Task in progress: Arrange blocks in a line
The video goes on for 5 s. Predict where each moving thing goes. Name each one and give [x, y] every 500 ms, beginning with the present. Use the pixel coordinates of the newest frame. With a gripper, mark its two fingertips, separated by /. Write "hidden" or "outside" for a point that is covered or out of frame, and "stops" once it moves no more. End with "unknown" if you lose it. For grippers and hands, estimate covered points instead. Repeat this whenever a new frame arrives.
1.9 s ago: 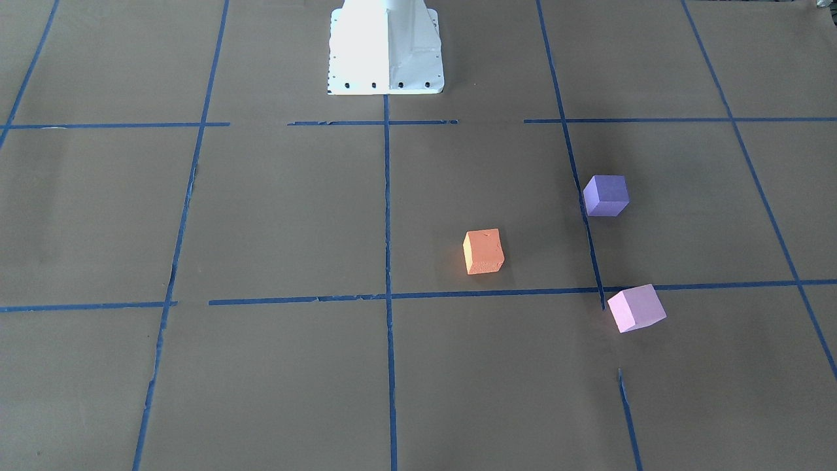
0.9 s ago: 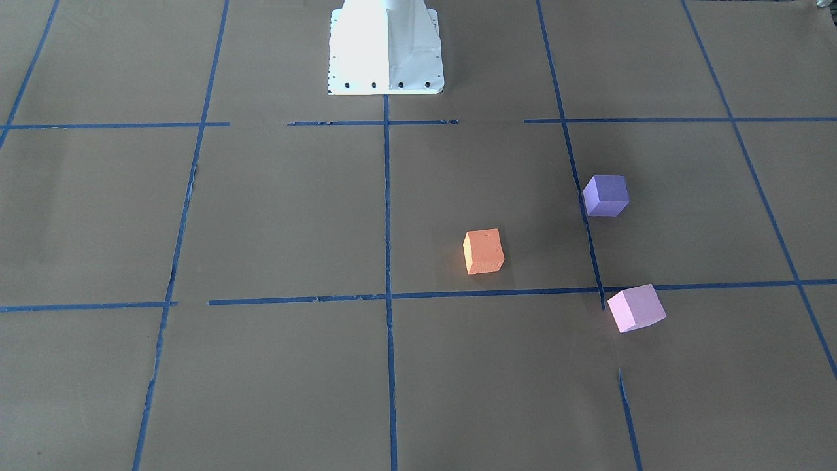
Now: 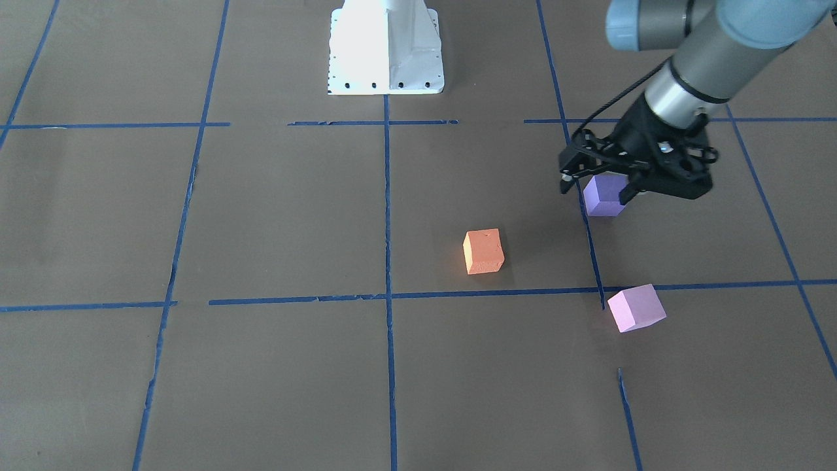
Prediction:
orange block: [483, 251] [483, 251] [483, 251] [483, 251] [483, 252] [483, 252] [508, 230] [548, 226] [591, 228] [618, 232] [620, 239]
robot's left gripper: [623, 201]/[568, 189] [541, 227]/[491, 222] [520, 248]/[472, 248] [510, 249]/[464, 250] [504, 250]/[459, 252] [496, 255]/[463, 258] [517, 232]/[488, 235] [591, 211]/[562, 214] [626, 224]/[601, 225] [629, 238]/[605, 239] [632, 244]/[606, 245]

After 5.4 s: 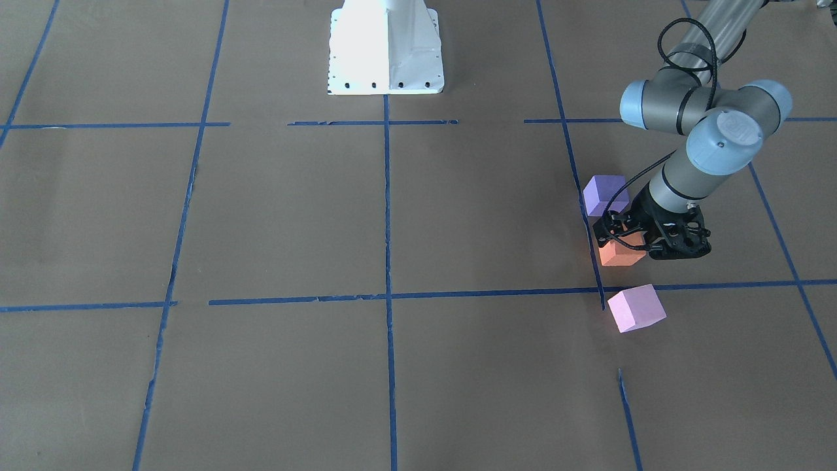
robot's left gripper: [642, 244]/[600, 246] [678, 257]/[630, 255] [799, 252]/[737, 244] outside outside outside stops

